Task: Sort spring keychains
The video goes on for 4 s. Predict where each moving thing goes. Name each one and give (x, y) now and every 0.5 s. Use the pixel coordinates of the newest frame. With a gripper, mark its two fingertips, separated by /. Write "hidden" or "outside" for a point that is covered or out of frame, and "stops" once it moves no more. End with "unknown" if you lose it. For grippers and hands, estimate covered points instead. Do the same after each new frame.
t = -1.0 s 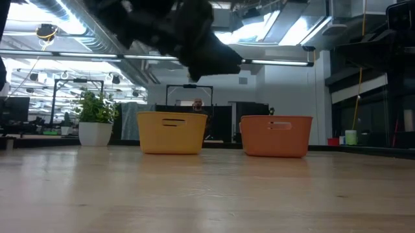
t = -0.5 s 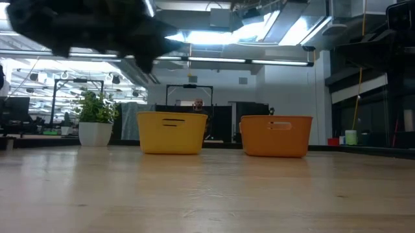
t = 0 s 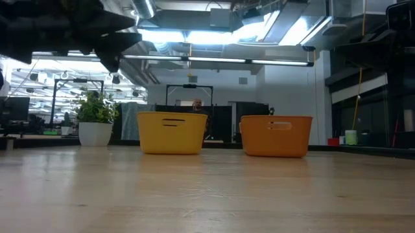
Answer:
robot's left gripper: (145, 36)/(138, 24) (126, 25)/(116, 13) (114, 33)/(105, 22) (105, 52)/(96, 43) (99, 64)/(89, 55) stops

